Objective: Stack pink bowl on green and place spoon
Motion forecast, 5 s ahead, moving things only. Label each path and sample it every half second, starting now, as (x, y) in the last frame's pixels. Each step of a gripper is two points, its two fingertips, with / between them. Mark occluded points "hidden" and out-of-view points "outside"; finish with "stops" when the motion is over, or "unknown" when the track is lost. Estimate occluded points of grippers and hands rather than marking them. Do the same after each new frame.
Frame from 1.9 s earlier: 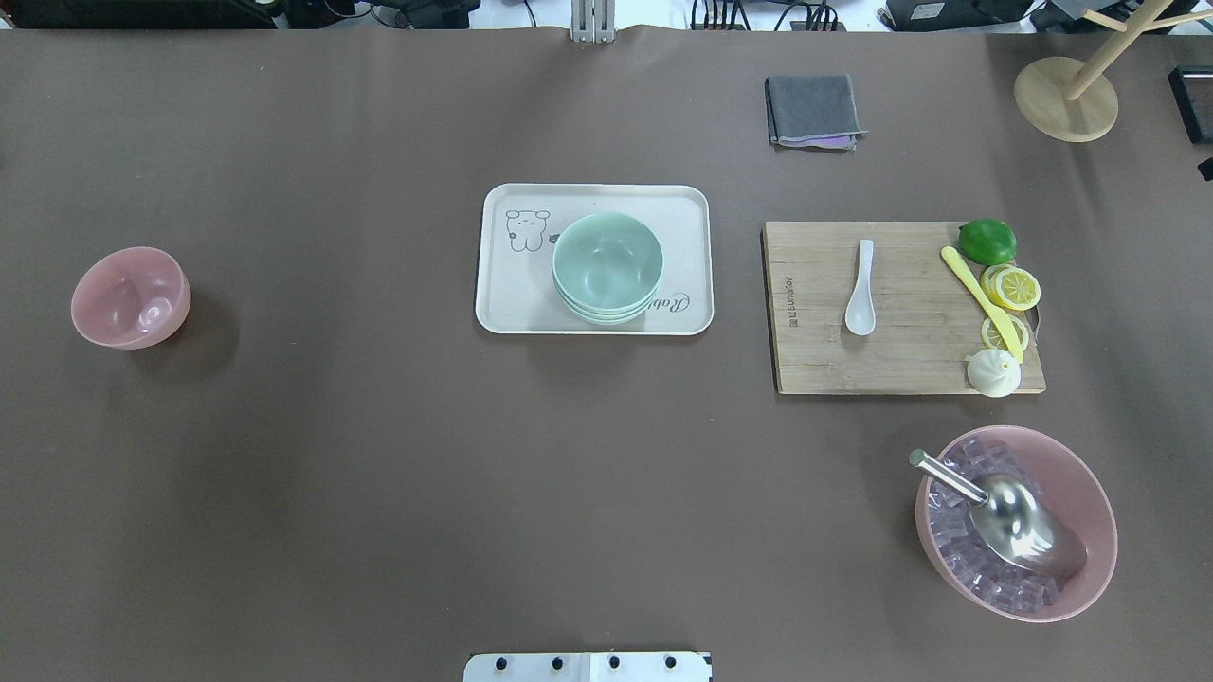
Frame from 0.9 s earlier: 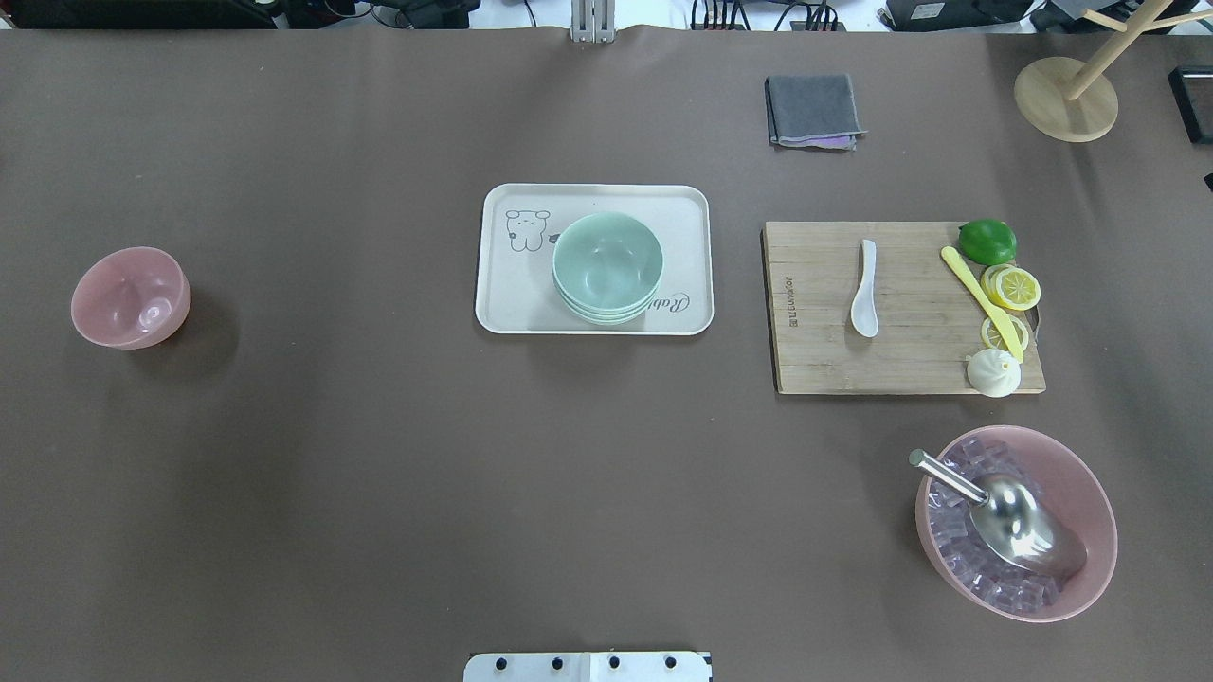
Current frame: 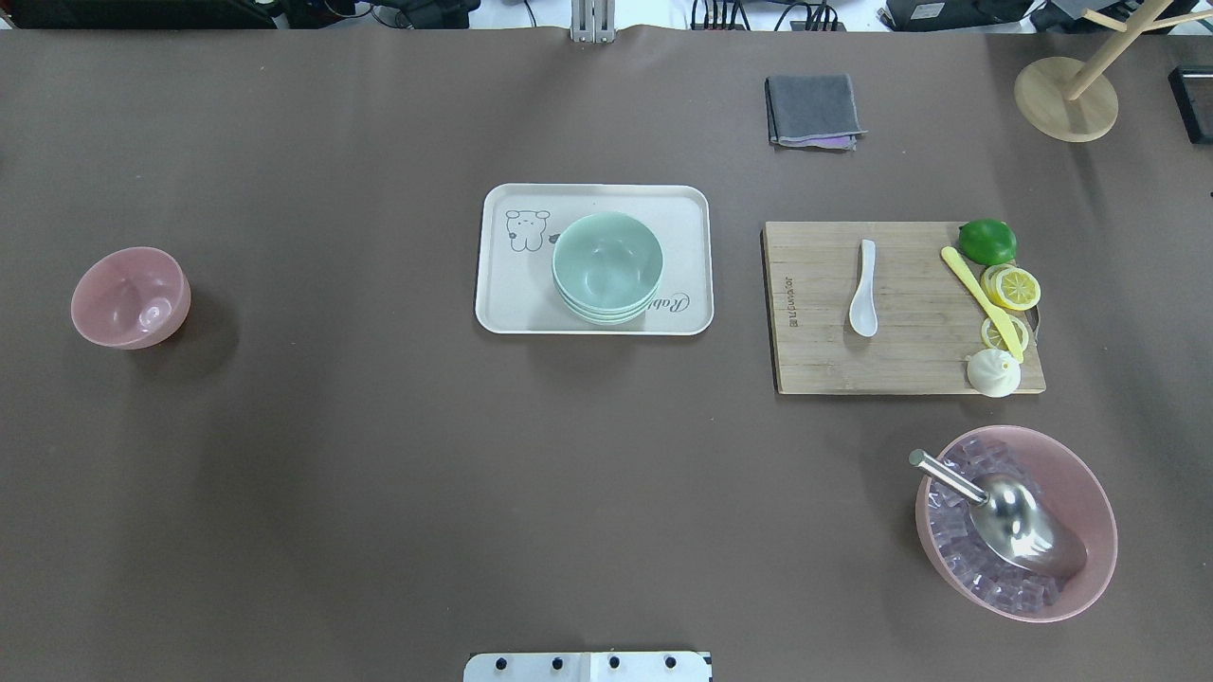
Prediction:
small pink bowl: (131, 297) (131, 297) (131, 297) (131, 297) (131, 297) (131, 297) (131, 297) (141, 290) (157, 279) (182, 267) (381, 230)
robot's left gripper: outside outside outside outside outside outside (1, 271)/(54, 284) (53, 280)/(99, 293) (83, 296)/(109, 304) (146, 260)/(148, 260) (369, 237)/(371, 236)
robot's right gripper: outside outside outside outside outside outside (1202, 228)/outside (1195, 240)/outside (1196, 244)/outside (1175, 252)/outside (1036, 276)/(1099, 266)

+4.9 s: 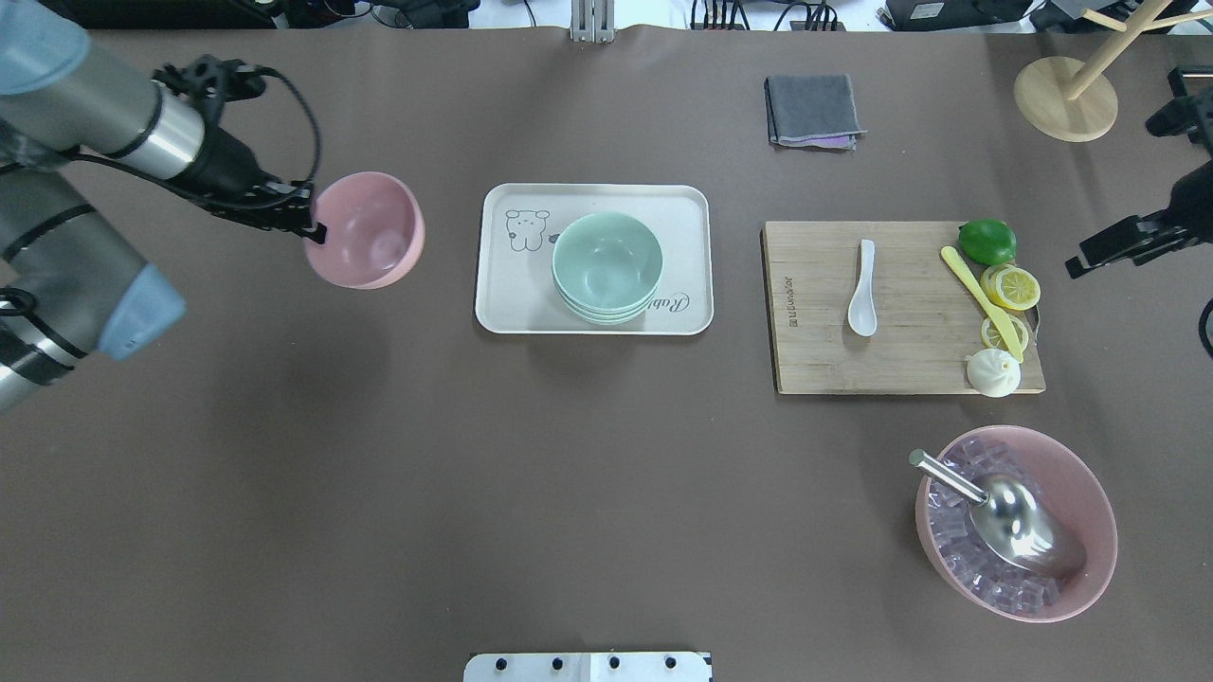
small pink bowl: (364, 229) (459, 232) (555, 235) (610, 242) (606, 252) stops
white ceramic spoon: (864, 292) (864, 292) (864, 292) (864, 292) (864, 292) (850, 284) (793, 265) (642, 227) (599, 231) (611, 237) (630, 247)
robot's left gripper: (326, 236)/(329, 236) (512, 247)/(515, 247) (554, 245)/(557, 245) (555, 242)/(559, 242) (530, 231)/(574, 228) (493, 221)/(564, 216) (401, 219)/(471, 225) (323, 208)/(392, 218) (319, 205)/(388, 216) (320, 209)/(389, 219) (251, 206)/(319, 218)
robot's right gripper: (1068, 272)/(1129, 260) (903, 278)/(971, 276) (863, 265)/(930, 263) (856, 268)/(923, 267) (844, 280)/(900, 284) (854, 285)/(867, 286) (766, 232)/(781, 235) (626, 207)/(640, 213) (603, 211)/(617, 217) (612, 204)/(636, 216) (892, 160)/(961, 179)

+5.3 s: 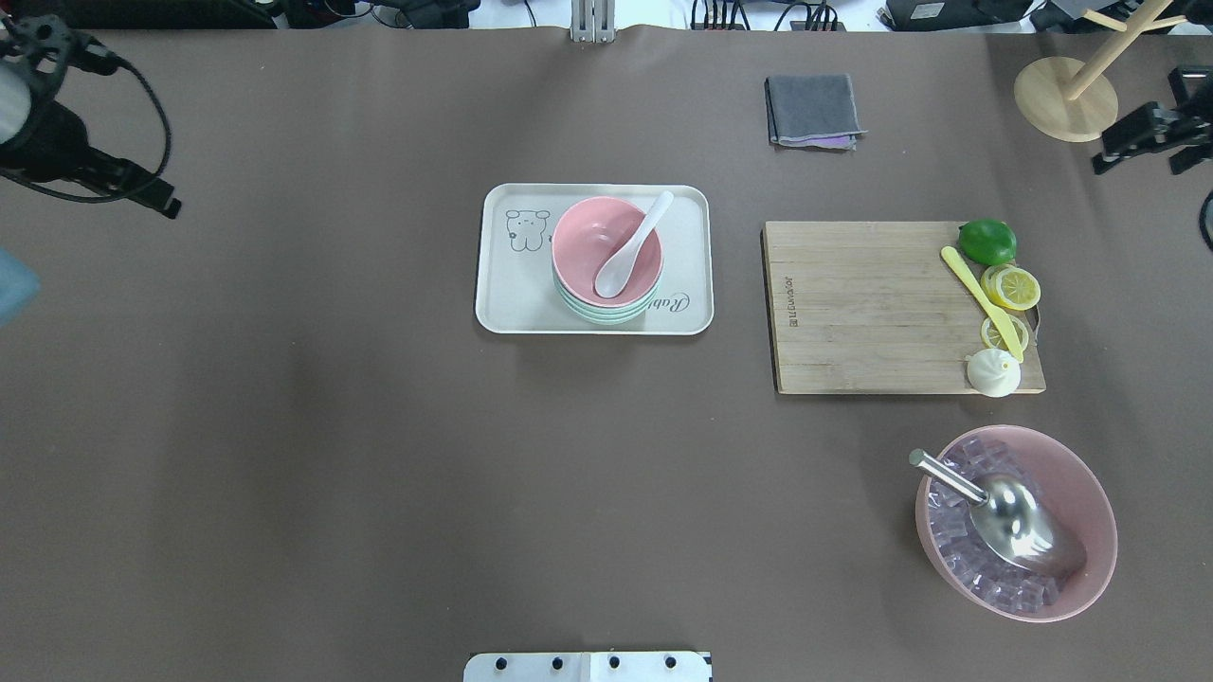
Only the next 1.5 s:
robot's left gripper: (117, 191)/(183, 212) outside outside outside
robot's right gripper: (1094, 168)/(1167, 168) outside outside outside

